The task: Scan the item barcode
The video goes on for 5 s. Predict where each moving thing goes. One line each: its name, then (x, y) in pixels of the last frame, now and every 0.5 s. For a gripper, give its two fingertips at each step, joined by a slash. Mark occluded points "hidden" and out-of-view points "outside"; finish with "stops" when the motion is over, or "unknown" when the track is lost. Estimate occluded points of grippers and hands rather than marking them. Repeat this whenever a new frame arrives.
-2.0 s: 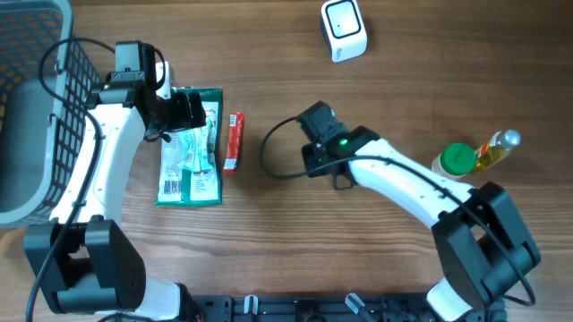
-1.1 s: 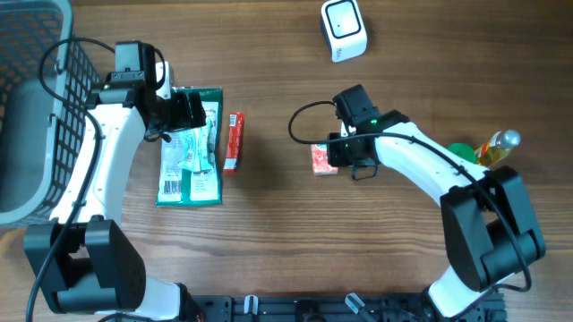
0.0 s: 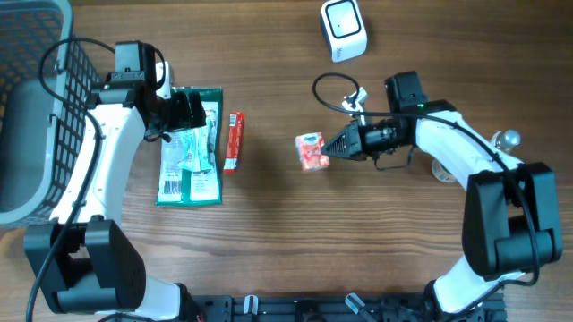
small red tissue pack: (312, 152) (318, 174) (325, 189) (328, 198) (322, 186) (365, 148) hidden hidden hidden hidden (392, 106)
robot's right gripper: (322, 152)/(323, 152) (330, 172)/(330, 172) (339, 188)/(339, 188) (342, 193)/(341, 193) (338, 181)/(338, 181) (380, 143)/(380, 143) (379, 22)/(380, 21) (362, 6)/(363, 6) (353, 9)/(354, 9) outside (396, 109)/(397, 109)

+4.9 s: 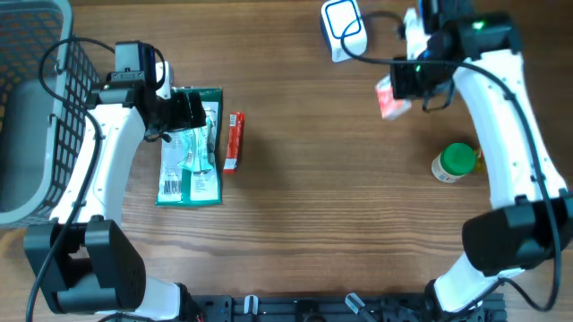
small red tissue pack: (393, 97) (389, 142) (390, 149) (398, 148) (412, 147) (417, 146) (417, 146) (417, 146) (417, 146) (417, 146) hidden
red stick sachet: (234, 142) (234, 142) (234, 142) (234, 142) (234, 142) (234, 142) (234, 143) (249, 149) (266, 159) (268, 160) (277, 156)
robot's right gripper: (401, 88)/(401, 88) (382, 139)/(401, 139) (355, 137)/(361, 137) (401, 148)/(409, 149) (287, 154)/(323, 155) (240, 148)/(240, 148) (232, 144)/(232, 144) (245, 154)/(245, 154) (295, 169)/(301, 168) (281, 175)/(291, 169) (280, 176)/(282, 175)

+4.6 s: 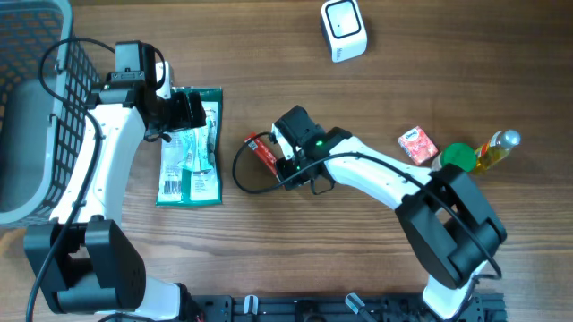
red stick sachet: (268, 159) (280, 155) (292, 150) (291, 195) (290, 197) (290, 197) (292, 177) (317, 84) (340, 23) hidden hidden
robot's right gripper: (281, 177)/(292, 172) (281, 176)/(281, 175) (307, 161)/(308, 160) (320, 209)/(320, 209) (320, 210)/(320, 210) (320, 211)/(320, 210) (319, 206)/(319, 205) (349, 89)/(350, 88) (369, 41)/(369, 40) (366, 27)/(367, 27) (371, 25)/(371, 24)

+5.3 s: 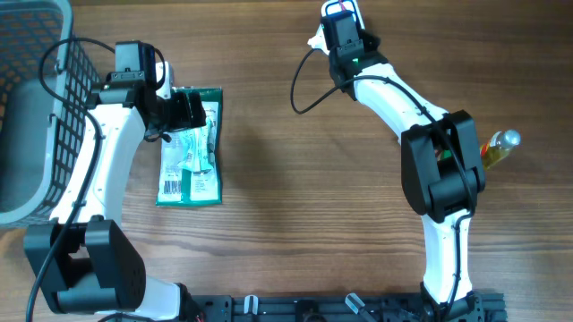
red stick sachet: (346, 21) hidden hidden (379, 139) (389, 148) (406, 161) hidden hidden hidden (406, 161) (406, 161)
small teal wipes packet: (195, 146) (195, 146) (195, 146) (195, 146) (195, 146) (195, 146) (195, 146) (195, 146) (195, 146) (200, 133) (239, 141)
robot's left gripper: (158, 123)/(201, 116) (158, 123)/(201, 116) (158, 123)/(201, 116) (158, 123)/(201, 115) (158, 123)/(201, 116) (158, 123)/(201, 115) (155, 109)/(197, 103) (163, 134)/(204, 129) (181, 141)/(193, 140) (189, 146)/(189, 146) (226, 138)/(227, 138)
robot's right gripper: (363, 43)/(364, 43) (380, 58)/(380, 57) (384, 153)/(386, 152) (374, 130)/(379, 130) (391, 151)/(393, 151) (341, 149)/(354, 148) (293, 151)/(325, 151) (296, 148)/(330, 148) stops

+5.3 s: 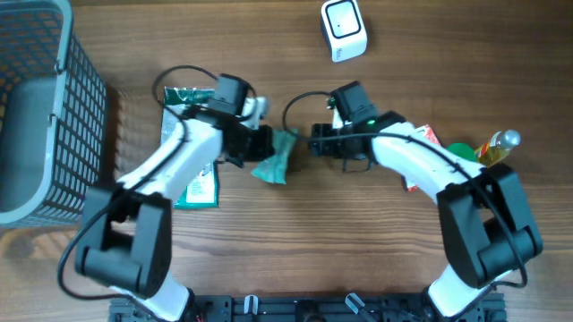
small teal wipes packet: (275, 157) (293, 164) (292, 164) (291, 164) (289, 165) (290, 165) (291, 165) (291, 165) (291, 166) (291, 167) (287, 170)
robot's left gripper: (270, 152)/(270, 152) (268, 149)/(282, 148) (280, 160)/(280, 160) (290, 165)/(290, 165) (284, 173)/(284, 173) (261, 178)/(263, 177) (285, 179)/(287, 179) (283, 183)/(288, 183) (285, 144)/(289, 144) (288, 149)/(289, 149) (266, 149)/(273, 145)
robot's right gripper: (311, 144)/(338, 147) (325, 143)/(327, 143) (303, 150)/(303, 150) (299, 157)/(299, 157) (301, 158)/(301, 158) (302, 159)/(304, 159) (303, 159)/(305, 159) (301, 147)/(307, 148) (306, 161)/(306, 161) (315, 171)/(316, 171) (318, 182)/(319, 182)

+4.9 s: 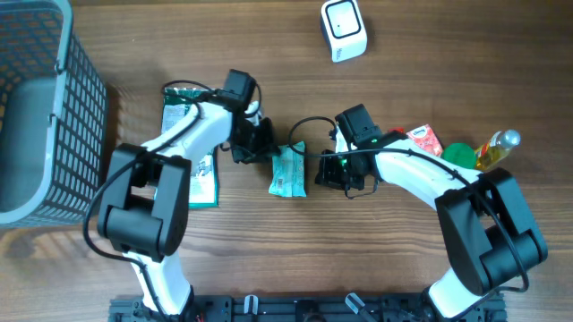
robot's left gripper: (274, 157)/(278, 155) (274, 133)/(275, 133) (286, 138)/(287, 138) (274, 157)/(276, 157) (276, 143)/(280, 142) (288, 145)/(292, 144) (284, 147)/(289, 146) (275, 145)/(281, 144) (278, 149)/(278, 149) (276, 160)/(279, 160) (277, 164)/(277, 164)
robot's right gripper: (318, 181)/(321, 182) (293, 205)/(293, 205) (283, 209)/(283, 209) (292, 198)/(292, 198) (312, 168)/(314, 168) (297, 167)/(298, 167) (296, 183)/(296, 183) (302, 194)/(303, 194) (307, 155)/(308, 155) (315, 149)/(316, 149) (318, 152)/(318, 153)

